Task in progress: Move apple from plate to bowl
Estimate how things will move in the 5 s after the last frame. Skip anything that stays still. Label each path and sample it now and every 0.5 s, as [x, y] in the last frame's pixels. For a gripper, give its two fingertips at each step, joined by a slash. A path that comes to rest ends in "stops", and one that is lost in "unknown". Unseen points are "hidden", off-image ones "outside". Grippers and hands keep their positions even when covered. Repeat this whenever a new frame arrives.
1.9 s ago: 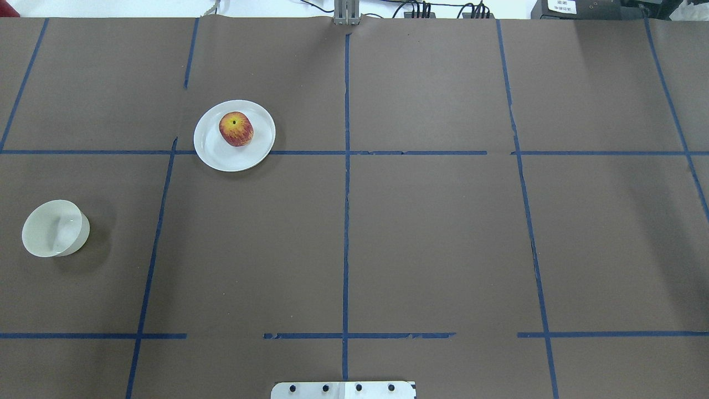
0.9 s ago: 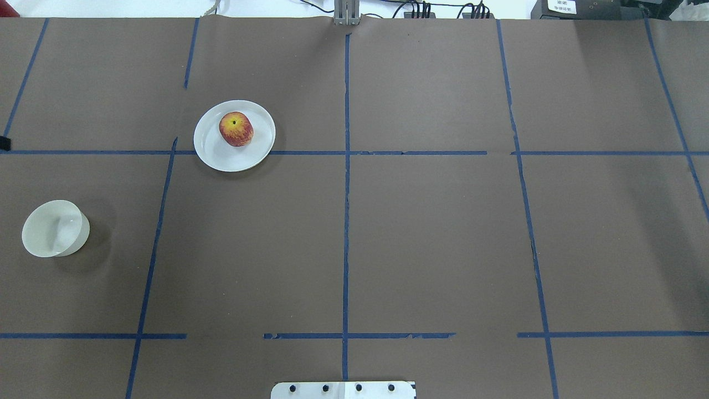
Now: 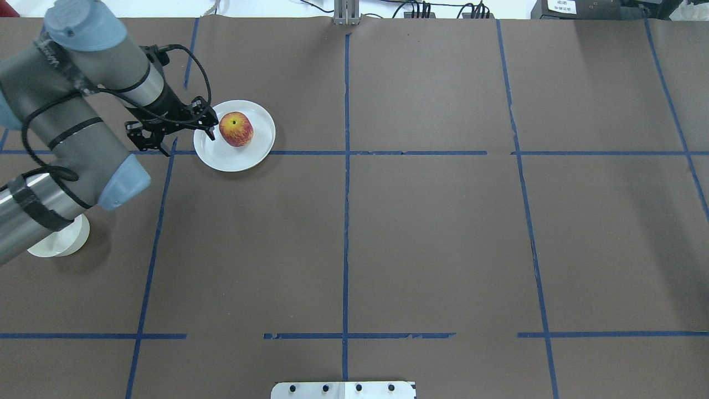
red-yellow apple: [236, 129] [236, 129] [236, 129] [236, 129] [236, 129] [237, 129] [232, 122] [188, 128] [107, 170] [29, 223] [34, 224]
robot's left gripper: [169, 152]/[210, 137] [203, 143]/[241, 129] [209, 128]/[246, 115] [216, 123]/[252, 109] [217, 131]/[253, 117] [220, 136]/[254, 123] [223, 134]/[250, 124] [179, 130]/[210, 119] [92, 174]/[126, 167] [15, 225]/[50, 220] [17, 227]/[51, 223]

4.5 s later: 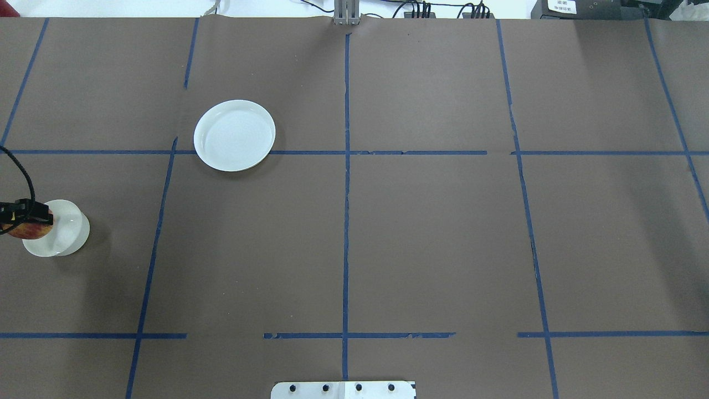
red-yellow apple: [29, 223] [34, 224] [38, 223] [41, 221] [44, 220] [50, 221] stops
robot's left gripper: [17, 223]/[52, 218] [16, 228]/[50, 224] [22, 225]/[56, 221] [30, 222]/[64, 218] [31, 222]/[64, 218] [31, 218]/[71, 213] outside/[33, 215] outside outside outside outside

